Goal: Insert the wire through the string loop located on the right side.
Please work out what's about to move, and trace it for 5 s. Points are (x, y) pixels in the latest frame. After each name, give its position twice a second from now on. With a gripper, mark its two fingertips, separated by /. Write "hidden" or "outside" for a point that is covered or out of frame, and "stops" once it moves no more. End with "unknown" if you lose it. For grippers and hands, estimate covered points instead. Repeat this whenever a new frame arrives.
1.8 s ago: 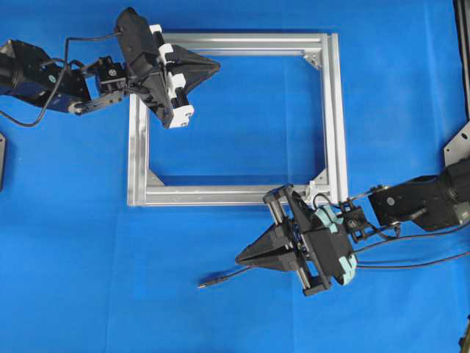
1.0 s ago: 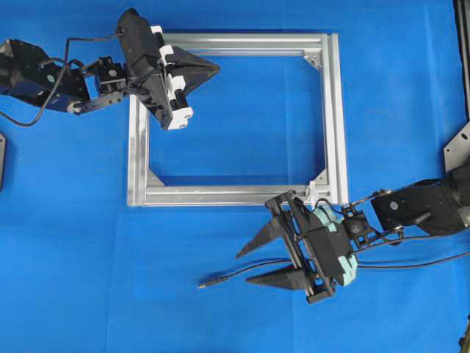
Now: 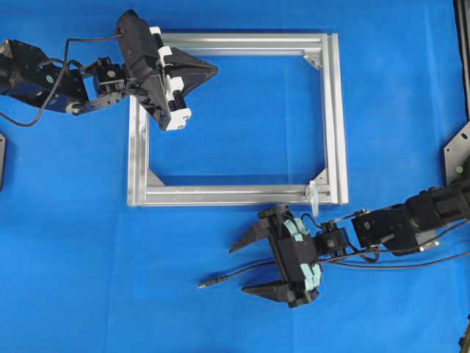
black wire with plug: (334, 265) (333, 265) (332, 264) (331, 264) (332, 265) (332, 265) (332, 265) (337, 261) (360, 250) (389, 233) (400, 226)
robot's right gripper: (243, 297)/(231, 250) (237, 284)/(232, 264) (235, 276)/(235, 275) (233, 279)/(232, 277) (235, 279)/(235, 278) (235, 279)/(235, 278) (235, 279)/(235, 278) (239, 277)/(239, 276) (288, 267)/(287, 266) (351, 242)/(351, 241) (375, 232)/(375, 231)

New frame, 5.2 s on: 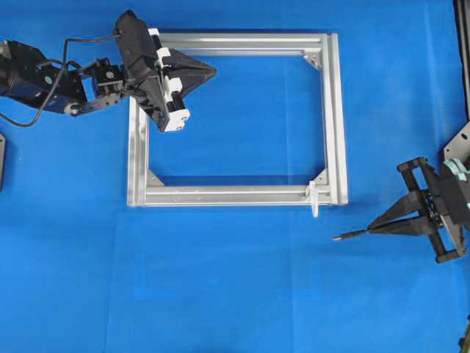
black wire with plug: (401, 225) (397, 204) (397, 201) (397, 201) (396, 201) (395, 201) (390, 203) (383, 206) (375, 209) stops
robot's left gripper: (213, 71)/(214, 74) (214, 73)/(215, 75) (214, 73)/(215, 76) (214, 73)/(215, 76) (214, 73)/(215, 76) (214, 73)/(215, 76) (214, 73)/(215, 76) (215, 77)/(216, 80) (223, 122)/(224, 126) (221, 203)/(220, 207) (230, 205)/(230, 209)
robot's right gripper: (375, 231)/(375, 230) (365, 206)/(365, 205) (364, 201)/(364, 200) (364, 201)/(364, 200) (364, 201)/(364, 200) (364, 201)/(364, 200) (343, 205)/(343, 204) (319, 208)/(319, 207) stops

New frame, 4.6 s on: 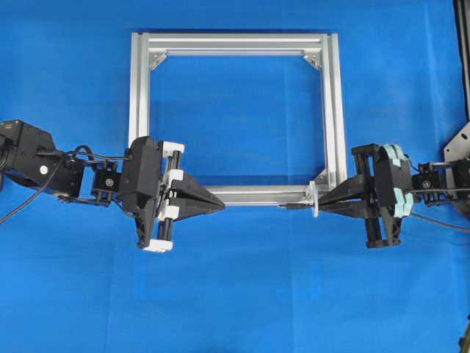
robot's left gripper: (221, 206)/(220, 209) (238, 206)/(238, 209) (294, 200)/(294, 203) (301, 201)/(301, 205) (301, 179)/(300, 229) (297, 185)/(297, 232) (298, 185)/(298, 232) (298, 186)/(298, 232) (297, 186)/(297, 232) (300, 195)/(300, 222) (301, 206)/(301, 213)

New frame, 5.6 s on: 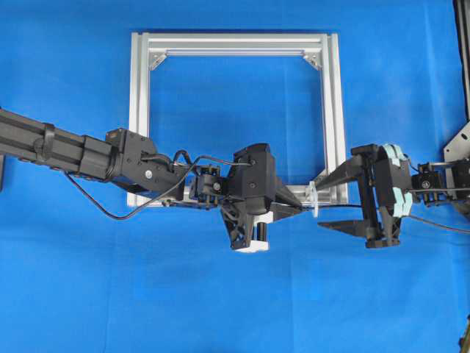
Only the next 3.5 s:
black wire with plug: (375, 209) (352, 209) (329, 208) (311, 207) (297, 204) (287, 201) stops
robot's left gripper: (301, 206)/(300, 214) (293, 206)/(293, 213) (220, 195)/(219, 202) (141, 188)/(141, 195) (118, 186)/(117, 193) (116, 174)/(112, 207) (120, 166)/(114, 211) (130, 153)/(124, 203)
robot's right gripper: (320, 226)/(316, 188) (321, 232)/(316, 182) (321, 232)/(316, 183) (322, 233)/(317, 183) (322, 233)/(317, 184) (326, 234)/(320, 183) (328, 235)/(321, 183) (344, 225)/(334, 169)

